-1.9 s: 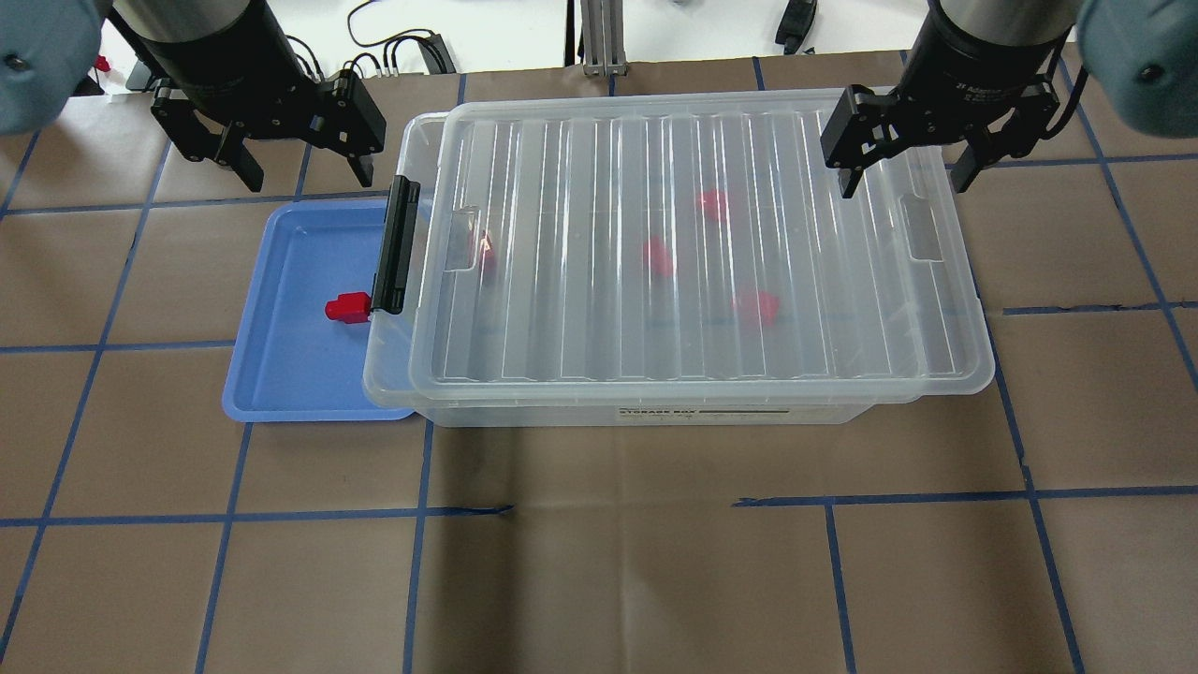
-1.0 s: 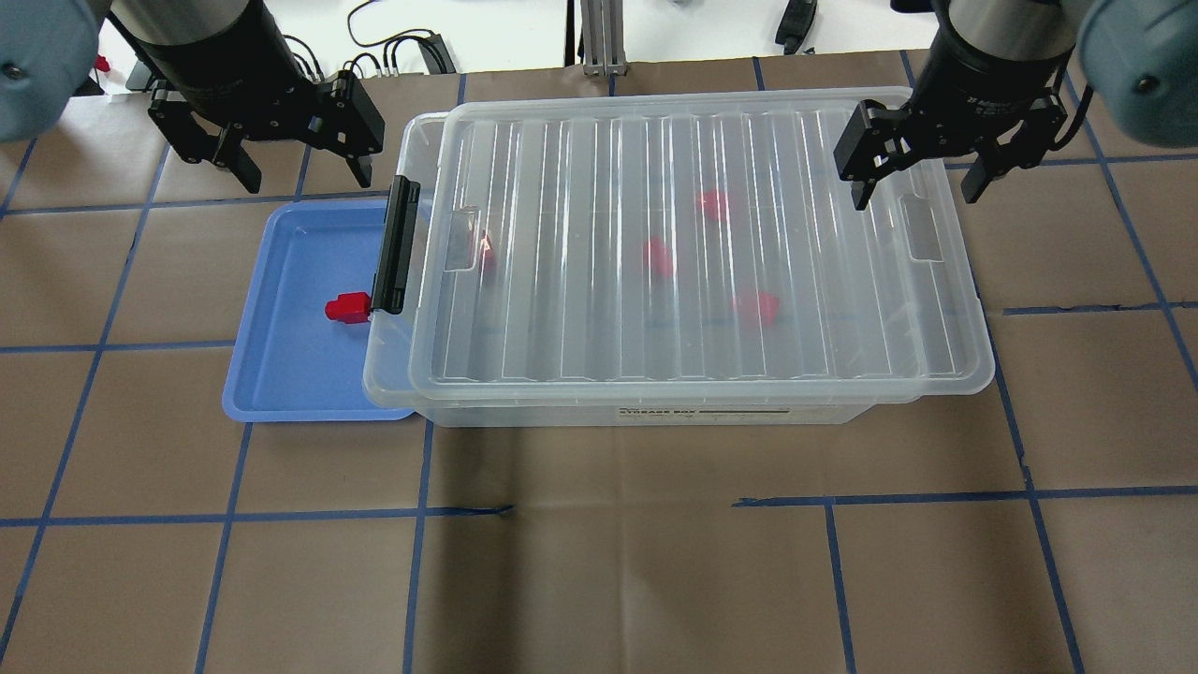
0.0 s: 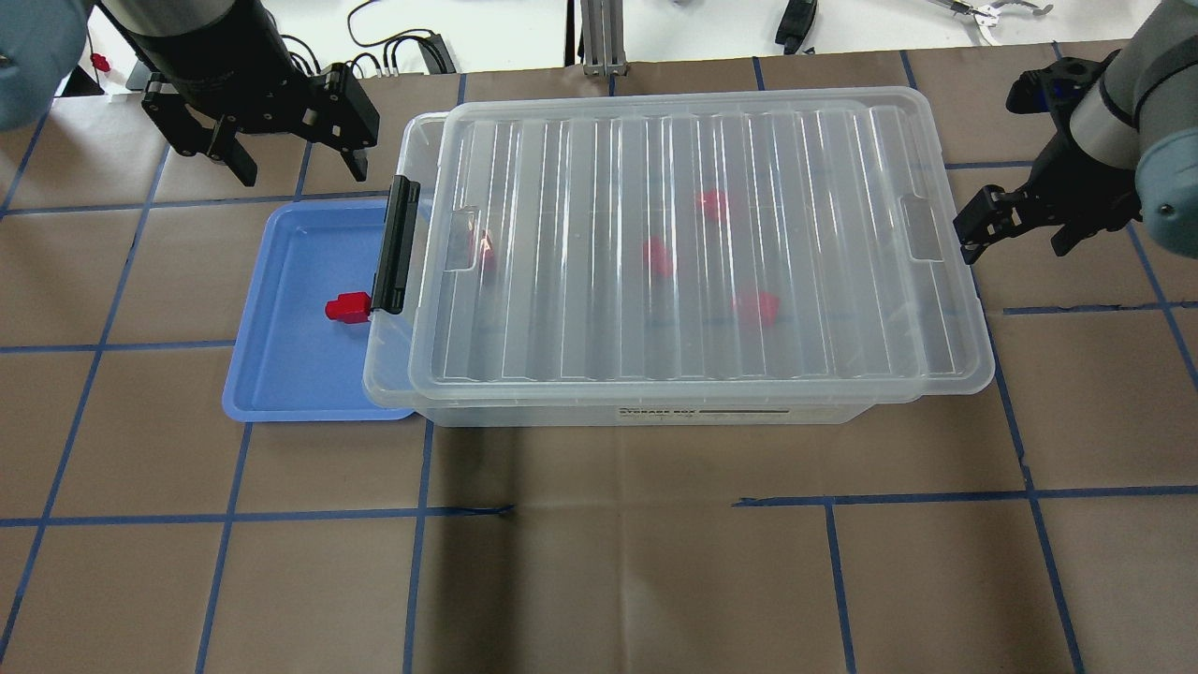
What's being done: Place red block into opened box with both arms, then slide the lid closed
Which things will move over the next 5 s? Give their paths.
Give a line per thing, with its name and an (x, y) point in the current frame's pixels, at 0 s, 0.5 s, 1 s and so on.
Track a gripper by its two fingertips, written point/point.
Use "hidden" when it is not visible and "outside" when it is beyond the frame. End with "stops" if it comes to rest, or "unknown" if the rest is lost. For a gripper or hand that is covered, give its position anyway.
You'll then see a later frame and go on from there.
clear plastic lid: (694, 241) (694, 241) (718, 239) (777, 238) (844, 238) (874, 238) stops
red block: (348, 307) (348, 307) (348, 307) (348, 307) (348, 307) (348, 307) (348, 307) (346, 302) (338, 281) (367, 257) (410, 247)
robot's left gripper: (258, 179)/(359, 173) (264, 178)/(361, 183) (274, 183)/(359, 208) (248, 174)/(306, 221) (238, 211)/(248, 275) (295, 261)/(292, 321) (334, 268)/(333, 323) (349, 279)/(349, 329) (336, 278)/(336, 299) (304, 240)/(304, 265) (419, 238)/(421, 265)
robot's right gripper: (969, 255)/(1054, 248) (945, 256)/(1026, 255) (964, 255)/(1043, 243) (1028, 253)/(1112, 231) (1116, 256)/outside (1174, 253)/outside (1145, 196)/outside (960, 156)/(1075, 150) (840, 150)/(952, 152) (838, 154)/(947, 154) (854, 153)/(962, 153)

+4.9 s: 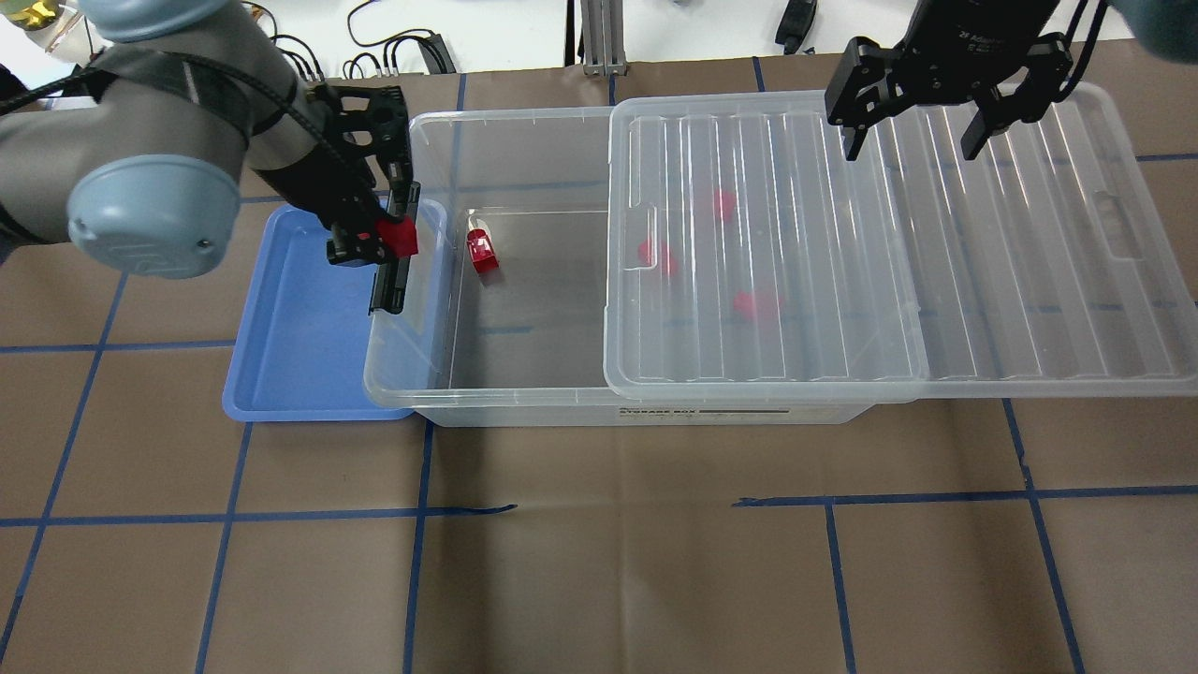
clear plastic lid: (884, 238) (884, 238) (884, 238) (884, 238) (884, 238) (884, 238) (884, 238) (884, 238) (850, 236) (809, 234) (757, 237)
red block: (393, 238) (472, 282) (528, 317) stops
robot's left gripper: (389, 233)/(391, 260) (487, 280)/(490, 304) (523, 309)/(525, 332) (522, 307)/(525, 336) (487, 260)/(495, 319) (414, 229)/(436, 293) (299, 201)/(367, 250) (255, 214)/(349, 229) (257, 225)/(355, 228) (260, 231)/(356, 234) (263, 234)/(359, 238)
robot's right gripper: (853, 153)/(961, 153) (854, 153)/(963, 153) (854, 154)/(963, 154) (856, 153)/(964, 153) (886, 145)/(996, 143) (1139, 142)/outside outside outside (1152, 262)/outside (1098, 247)/(1183, 248) (1044, 240)/(1127, 242)

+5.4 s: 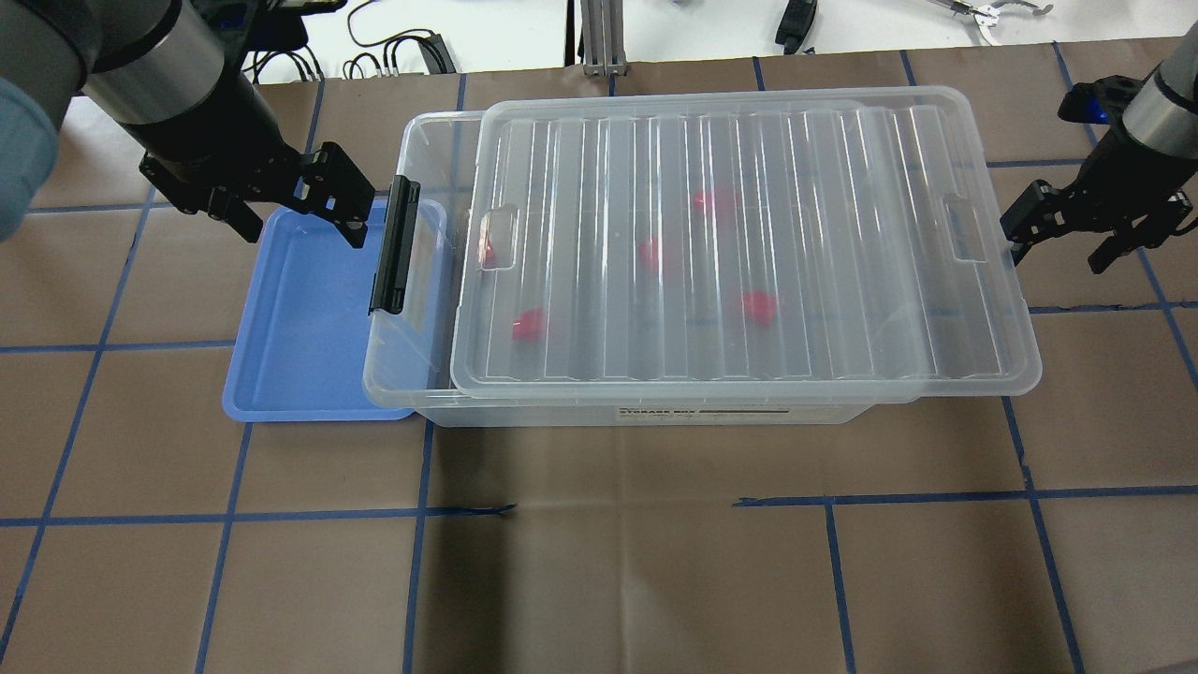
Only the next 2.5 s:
clear plastic lid: (734, 240) (710, 240) (687, 241) (670, 241) stops
robot's right gripper: (1011, 260)/(1092, 265) (959, 261)/(1040, 266) (965, 233)/(1051, 232) (957, 181)/(1059, 179) (839, 166)/(945, 174) (836, 175)/(942, 177)

